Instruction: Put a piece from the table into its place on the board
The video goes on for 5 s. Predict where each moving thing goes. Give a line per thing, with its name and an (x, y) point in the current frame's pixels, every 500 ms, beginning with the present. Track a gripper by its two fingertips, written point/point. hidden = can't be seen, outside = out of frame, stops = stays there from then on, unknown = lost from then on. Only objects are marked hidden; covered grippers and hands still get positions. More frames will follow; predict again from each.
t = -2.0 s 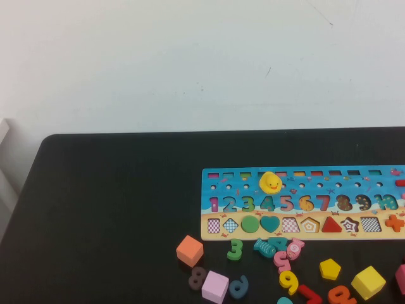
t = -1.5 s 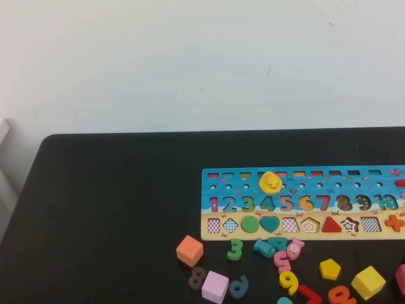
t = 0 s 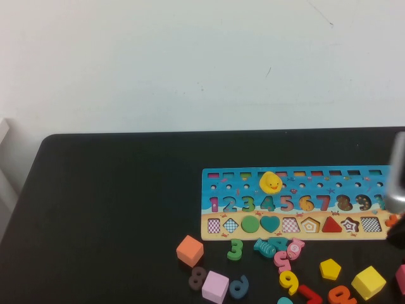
yellow pentagon piece: (330, 269) (330, 269) (330, 269) (330, 269) (330, 269) (330, 269) (330, 269) (328, 257) (319, 232) (312, 221) (312, 218)
robot's right gripper: (394, 240)/(394, 238) (357, 251)/(357, 250) (331, 258)/(334, 253) (318, 267)/(331, 248) (321, 270)/(332, 251) (319, 267)/(331, 248) (321, 277)/(333, 258) (324, 275)/(333, 260) (304, 221)/(316, 208) (299, 222)/(312, 210) (300, 217)/(315, 207)

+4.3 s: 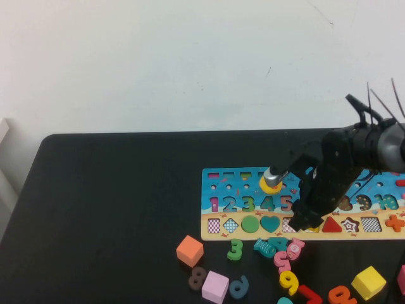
robot's right gripper: (301, 224)/(313, 212) (300, 218)/(314, 208) (302, 216)/(317, 208) (304, 223)/(320, 214) (304, 224)/(321, 217) (304, 223)/(321, 218) (302, 221)/(320, 217) (302, 221)/(321, 217) (302, 225)/(327, 220) (307, 189)/(321, 186) (323, 129)/(325, 129)

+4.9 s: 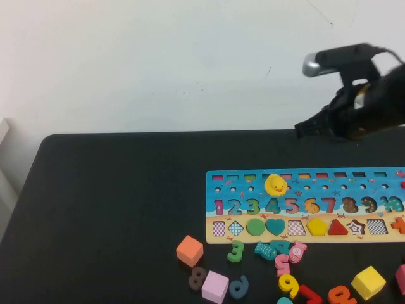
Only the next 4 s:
robot's right gripper: (321, 130)/(322, 130) (373, 182)/(375, 181) outside outside outside outside outside stops

